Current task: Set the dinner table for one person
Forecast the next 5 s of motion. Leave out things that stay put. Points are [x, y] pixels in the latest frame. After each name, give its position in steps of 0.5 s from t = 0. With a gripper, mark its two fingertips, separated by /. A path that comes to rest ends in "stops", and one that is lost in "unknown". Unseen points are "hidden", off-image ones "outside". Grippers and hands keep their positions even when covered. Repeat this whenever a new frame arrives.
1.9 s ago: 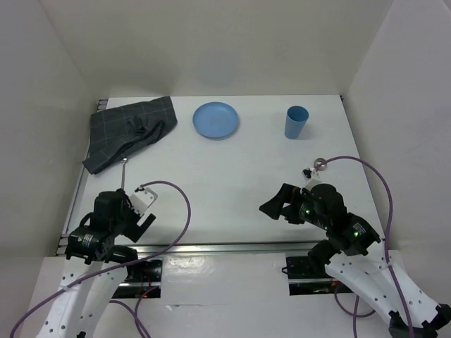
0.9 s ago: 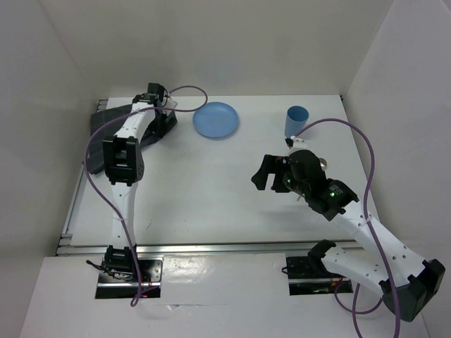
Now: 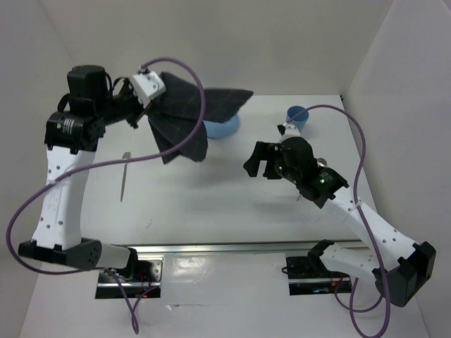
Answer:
dark checked placemat: [190, 116] [204, 193] [204, 195] [204, 195] [204, 196] [192, 173] [199, 142] [195, 170] [203, 169] stops
robot's left gripper: [157, 106]/[157, 106] [160, 168]/[171, 185] [177, 134]/[191, 143] [188, 147]/[197, 151] [192, 156]/[192, 156] [173, 126]/[173, 126] [133, 92]/[133, 92] [126, 130]/[126, 130] [153, 130]/[153, 130] [134, 118]/[156, 121] [131, 178]/[151, 182]
robot's right gripper: [245, 165]/[267, 165] [248, 177]/[270, 179] [233, 208]/[250, 202] [214, 241]/[228, 226] [210, 244]/[220, 233] [237, 197]/[237, 197] [264, 153]/[264, 153] [263, 153]/[263, 153] [262, 141]/[262, 141] [265, 129]/[281, 128] [257, 193]/[273, 195]

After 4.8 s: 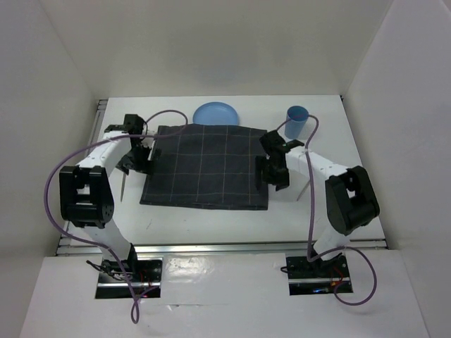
dark checked placemat: [206, 168] [208, 173] [209, 187] [210, 189] [213, 190] [218, 188] stops
robot's left gripper: [129, 174]/[150, 179] [145, 191]/[145, 191] [144, 215]/[144, 215] [135, 195]/[149, 201] [131, 183]/[146, 189] [126, 188]/[141, 193] [125, 188]/[140, 193] [120, 185]/[136, 189] [110, 184]/[126, 188] [110, 187]/[127, 190] [112, 188]/[129, 190]
robot's right gripper: [259, 188]/[276, 189] [263, 205]/[263, 205] [270, 211]/[270, 211] [271, 195]/[286, 203] [274, 184]/[275, 184] [279, 182]/[279, 182] [277, 187]/[277, 187] [276, 171]/[292, 178] [271, 152]/[286, 158] [235, 119]/[247, 125] [227, 122]/[236, 128]

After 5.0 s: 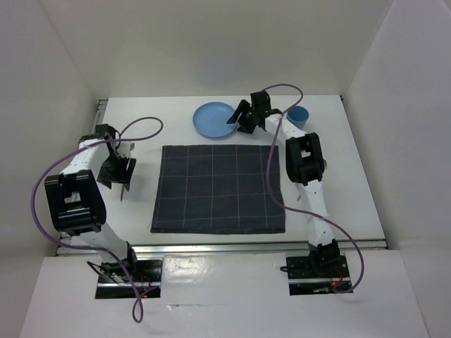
blue plate: [216, 120] [211, 123] [217, 162] [225, 200] [225, 196] stops
metal spoon: [311, 179] [311, 179] [311, 179] [311, 179] [311, 179] [311, 179] [311, 179] [310, 178] [291, 168] [264, 183] [259, 196]
robot's left gripper: [112, 187]/[128, 189] [113, 191]/[129, 192] [115, 192]/[131, 192] [116, 189]/[131, 190] [117, 191]/[132, 192] [117, 194]/[132, 195] [118, 198]/[133, 199] [118, 198]/[133, 199] [116, 189]/[131, 190] [113, 191]/[129, 192] [110, 190]/[126, 192]
robot's right gripper: [228, 123]/[238, 130] [229, 131]/[229, 131] [236, 133]/[236, 133] [250, 197]/[250, 197] [250, 194]/[252, 194] [256, 180]/[275, 184] [297, 179]/[315, 189] [310, 181]/[310, 181] [296, 167]/[296, 167] [262, 178]/[262, 178] [259, 200]/[259, 200]

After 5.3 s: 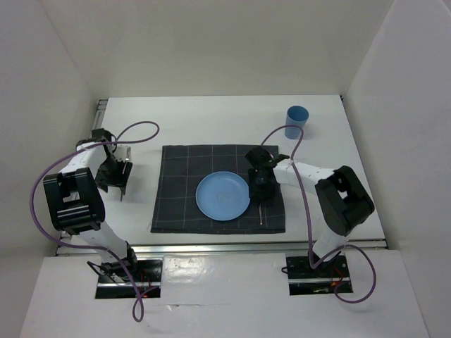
metal fork: [124, 176] [124, 176] [125, 177] [132, 176] [143, 166] [178, 186] [175, 189] [174, 189] [173, 191] stops
robot's left gripper: [108, 191]/[124, 193] [113, 182]/[127, 184] [124, 186]/[124, 186] [131, 185]/[131, 185] [148, 177]/[148, 177] [175, 194]/[175, 194] [175, 198]/[175, 198] [174, 198]/[175, 198] [172, 200]/[172, 200] [172, 203]/[172, 203] [168, 198]/[177, 198]
robot's right gripper: [253, 199]/[264, 199] [258, 188]/[273, 189] [261, 183]/[276, 184] [263, 183]/[278, 184] [262, 181]/[278, 182] [265, 180]/[280, 181] [266, 181]/[282, 182] [265, 180]/[285, 181] [281, 142]/[300, 149] [293, 139]/[311, 148] [296, 112]/[312, 120]

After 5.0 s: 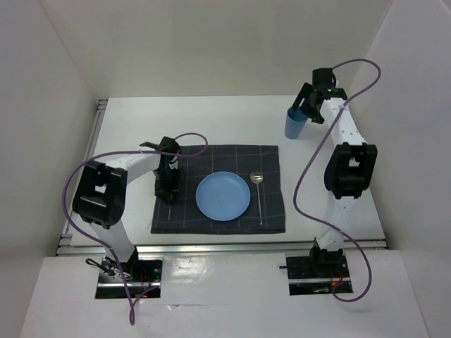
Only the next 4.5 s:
blue cup: [296, 122] [295, 121] [274, 121] [258, 148] stops
robot's left gripper: [168, 201]/[176, 201] [170, 190]/[178, 190] [171, 182]/[178, 182] [182, 189]/[188, 190] [182, 188]/[188, 189] [180, 172]/[187, 174] [135, 153]/[144, 153] [82, 158]/[93, 155] [87, 156]/[97, 154] [91, 155]/[101, 153]
robot's right gripper: [296, 111]/[312, 120] [306, 123]/[306, 123] [290, 118]/[291, 118] [268, 146]/[268, 146] [263, 148]/[271, 148] [263, 119]/[286, 124] [322, 146]/[345, 160] [320, 150]/[342, 163] [318, 162]/[340, 174] [316, 162]/[339, 174]

